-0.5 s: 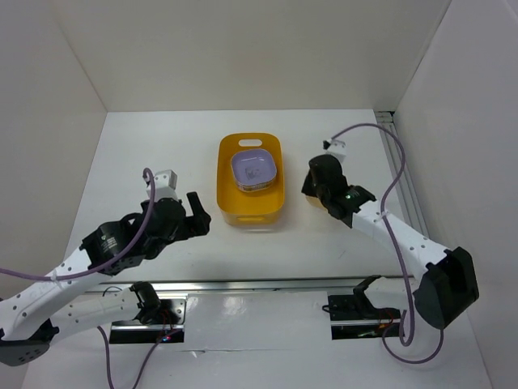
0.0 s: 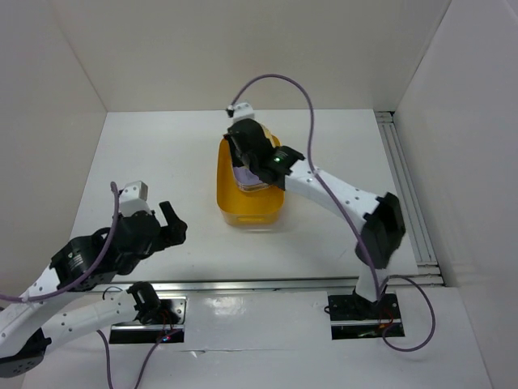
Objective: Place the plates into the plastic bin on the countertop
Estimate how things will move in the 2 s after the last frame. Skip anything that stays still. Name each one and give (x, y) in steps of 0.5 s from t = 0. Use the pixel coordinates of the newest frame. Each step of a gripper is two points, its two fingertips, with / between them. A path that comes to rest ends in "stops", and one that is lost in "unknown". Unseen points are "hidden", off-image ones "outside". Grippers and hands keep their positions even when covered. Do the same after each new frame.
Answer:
beige square plate: (255, 145) (253, 157) (253, 166) stops
robot's right gripper: (234, 149)/(234, 149) (242, 163)/(242, 163) (225, 166)/(250, 153) (281, 171)/(313, 166) (325, 202)/(355, 201)

